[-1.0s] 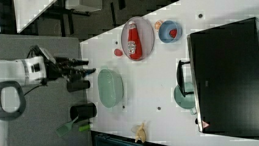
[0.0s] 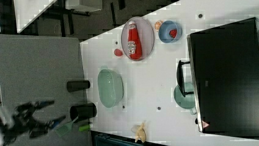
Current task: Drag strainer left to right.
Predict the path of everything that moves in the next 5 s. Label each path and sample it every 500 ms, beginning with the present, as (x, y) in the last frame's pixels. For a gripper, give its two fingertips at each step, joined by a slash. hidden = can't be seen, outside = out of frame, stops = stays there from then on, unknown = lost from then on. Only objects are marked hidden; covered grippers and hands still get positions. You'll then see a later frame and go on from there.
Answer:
green oval strainer: (110, 88) (110, 88) (110, 88) (111, 88) (111, 88) (112, 88) (116, 89) (122, 88) (130, 87) (137, 85) (144, 84)
black robot gripper: (54, 102)/(65, 117) (74, 99)/(82, 113) (94, 96)/(99, 109) (105, 92)/(108, 106) (108, 87)/(111, 102) (112, 82)/(115, 98) (118, 81)/(120, 98) (125, 80)/(127, 98) (134, 78)/(136, 97) (144, 76)/(145, 96) (150, 74)/(152, 94)

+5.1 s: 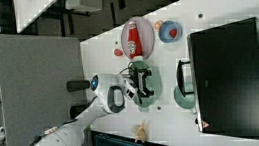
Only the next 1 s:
green oval strainer: (146, 84) (151, 84) (156, 85)
black robot gripper: (152, 73)/(154, 94) (158, 74)/(160, 94) (165, 75)/(166, 95)

